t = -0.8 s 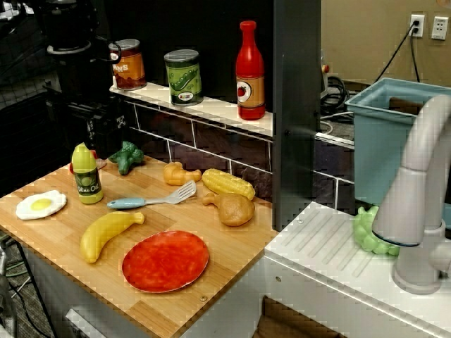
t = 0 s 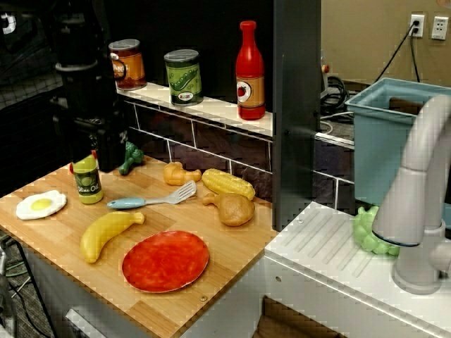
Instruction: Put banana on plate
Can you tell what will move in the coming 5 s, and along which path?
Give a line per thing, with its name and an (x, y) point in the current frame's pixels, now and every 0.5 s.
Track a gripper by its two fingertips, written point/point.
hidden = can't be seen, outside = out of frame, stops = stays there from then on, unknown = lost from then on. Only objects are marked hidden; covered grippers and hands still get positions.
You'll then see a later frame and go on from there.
yellow banana: (106, 231) (106, 231) (106, 231) (106, 231) (106, 231) (105, 231) (100, 229) (98, 227) (105, 213) (113, 221) (122, 237)
black robot gripper: (77, 161)/(106, 172) (51, 184)/(79, 194) (48, 203)/(79, 208) (65, 204)/(97, 208) (82, 211)/(115, 218) (83, 226)/(114, 234) (77, 231)/(103, 239) (74, 232)/(98, 240) (78, 218)/(104, 225) (84, 225)/(111, 232) (92, 240)/(120, 248)

